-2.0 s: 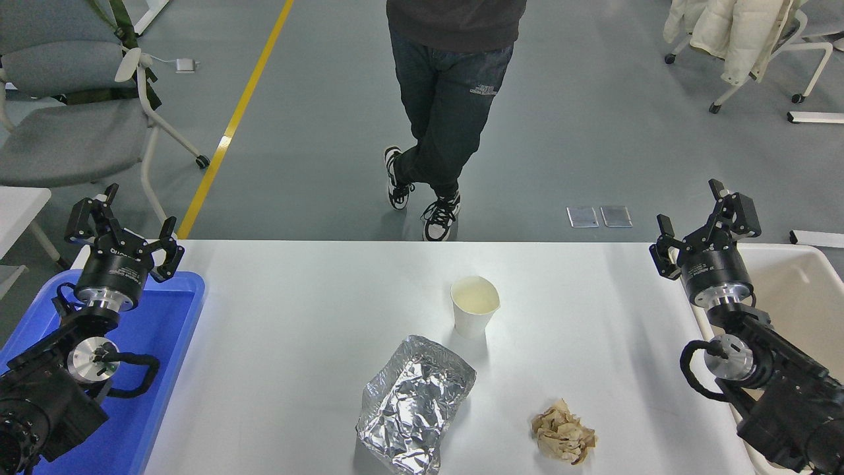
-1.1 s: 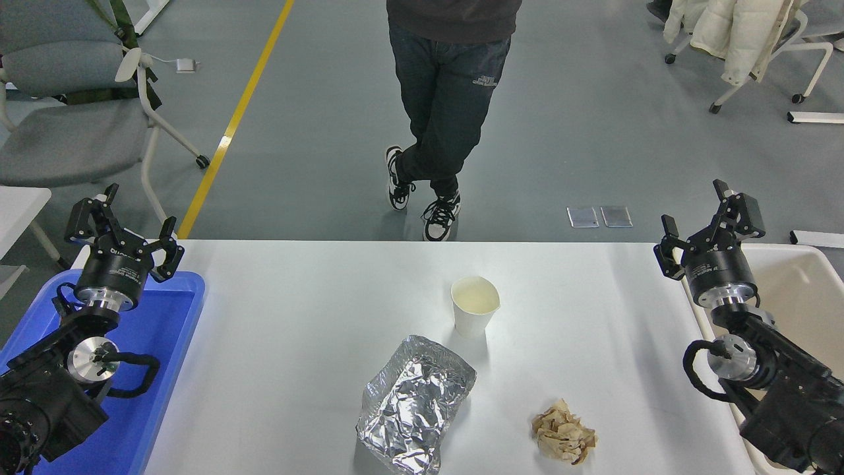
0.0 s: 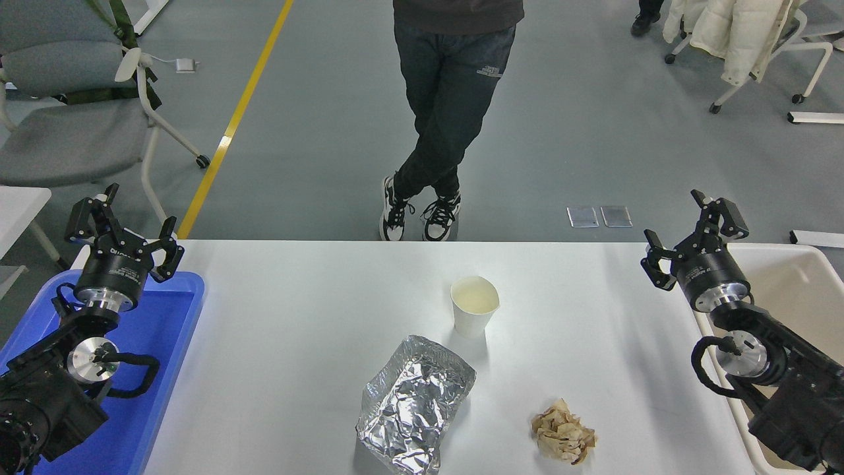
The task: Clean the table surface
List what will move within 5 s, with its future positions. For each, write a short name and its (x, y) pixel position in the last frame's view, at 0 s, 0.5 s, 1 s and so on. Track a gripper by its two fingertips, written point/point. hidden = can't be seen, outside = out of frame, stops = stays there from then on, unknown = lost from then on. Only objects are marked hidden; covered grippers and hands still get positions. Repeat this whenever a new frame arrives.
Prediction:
white paper cup: (475, 305) (475, 305) (475, 305) (475, 305) (475, 305) (475, 305) (475, 305) (474, 304) (474, 300) (495, 253) (554, 196)
robot's right gripper: (692, 189)/(649, 225) (644, 169)/(614, 218) (576, 185)/(570, 239) (501, 231)/(527, 266) (468, 281)/(511, 288) (473, 295)/(520, 293) (472, 293)/(511, 291) (491, 294)/(491, 294) (487, 296)/(487, 296) (515, 238)/(515, 238) (573, 191)/(573, 191)

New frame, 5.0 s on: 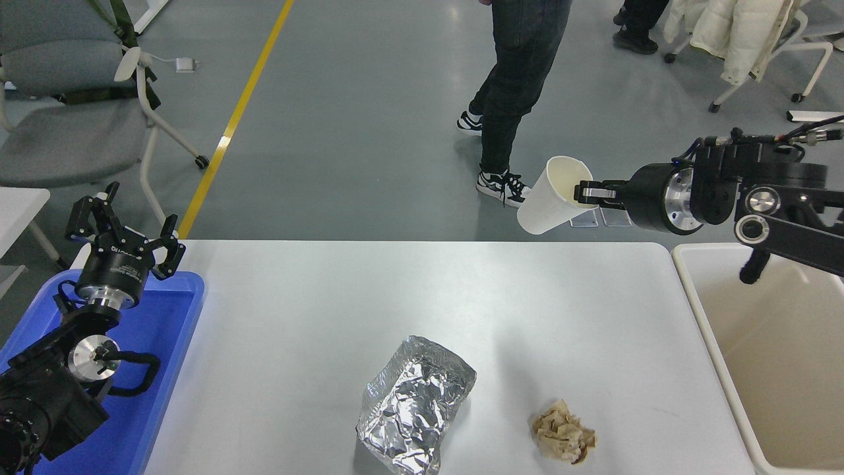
white paper cup: (555, 195) (618, 172) (746, 192) (824, 248) (835, 300) (832, 336) (827, 348) hidden hidden hidden hidden
robot's right gripper: (574, 189)/(574, 189) (633, 168)/(633, 168) (779, 197)/(779, 197) outside outside outside outside outside outside outside (780, 203)/(732, 241)

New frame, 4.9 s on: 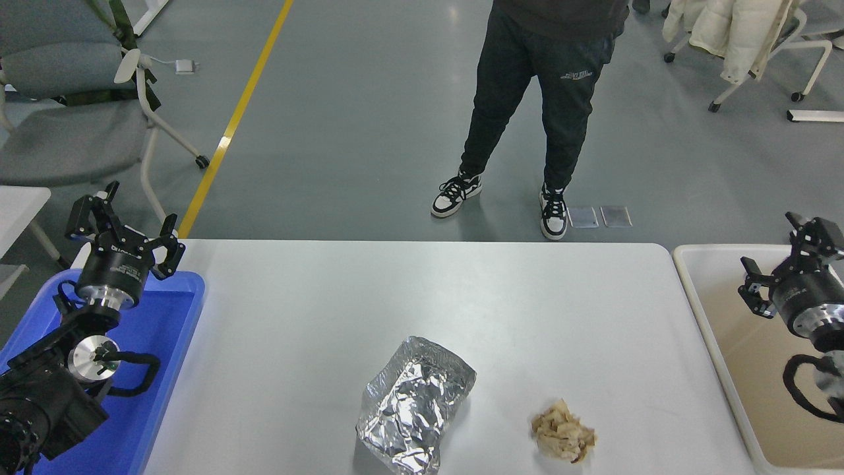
aluminum foil tray: (414, 404) (414, 404) (414, 404) (414, 404) (414, 404) (414, 404) (414, 404) (414, 404) (412, 399) (412, 373) (423, 317)
robot's right gripper: (790, 207)/(744, 246) (719, 193)/(668, 225) (695, 173)/(650, 209) (598, 155)/(586, 204) (507, 228)/(534, 260) (448, 337)/(489, 322) (431, 366)/(467, 334) (431, 379)/(462, 353) (444, 365)/(444, 365) (450, 347)/(450, 347) (468, 278)/(468, 278)

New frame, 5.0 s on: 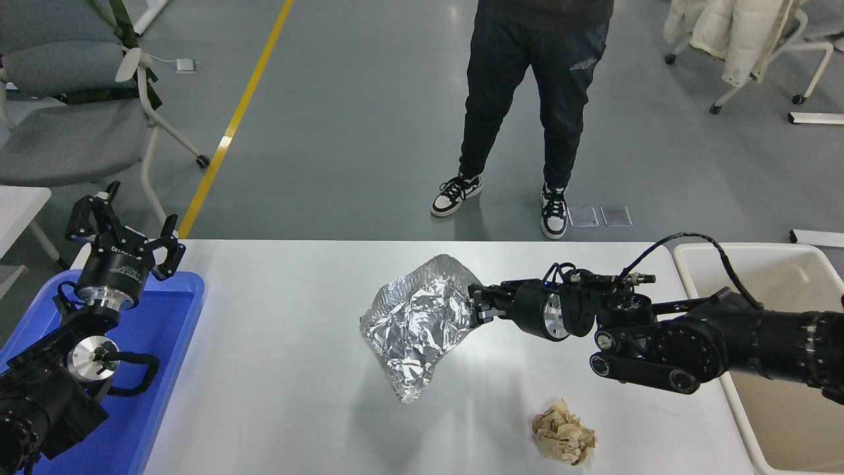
aluminum foil tray: (421, 322) (449, 241) (544, 203) (718, 183) (816, 202) (830, 252) (825, 302) (808, 336) (796, 352) hidden hidden
robot's right gripper: (467, 282)/(467, 282) (505, 208)/(505, 208) (598, 184)/(598, 184) (770, 191)/(770, 191) outside outside outside outside outside outside outside

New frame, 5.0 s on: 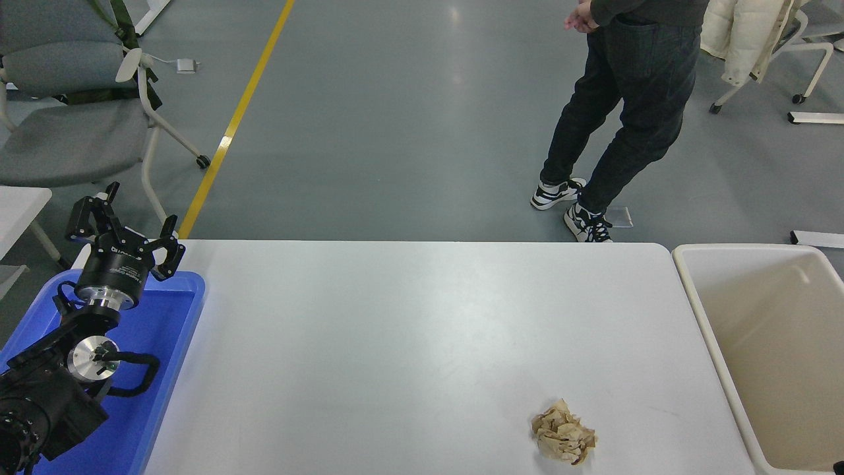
robot's right gripper: outside outside/(816, 336) (802, 250)/(742, 278) (748, 214)/(689, 242) (701, 181)/(646, 212) (598, 186)/(581, 227) (517, 254)/(540, 273) (494, 350)/(525, 326) (502, 419)/(523, 375) (510, 439)/(526, 389) (534, 465)/(544, 411)

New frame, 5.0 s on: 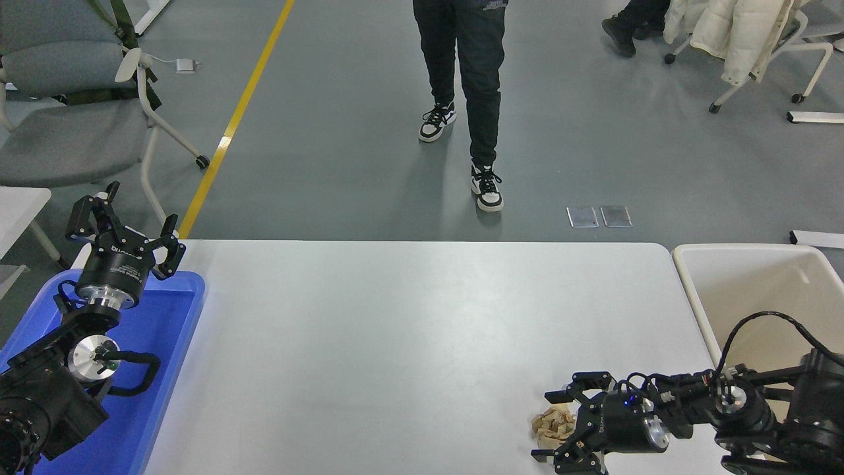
crumpled brown paper ball: (563, 433) (563, 433) (561, 434) (558, 429) (540, 385) (556, 311) (625, 232) (724, 205) (804, 254) (832, 305) (824, 333)
robot's right gripper: (534, 465)/(544, 410) (539, 463)/(552, 411) (538, 447)/(542, 433) (544, 438)/(544, 438) (518, 394)/(518, 394) (531, 302)/(531, 302) (585, 216)/(585, 216) (711, 178)/(711, 178) (798, 225)/(798, 225) (836, 282)/(836, 282) (827, 316)/(827, 316)

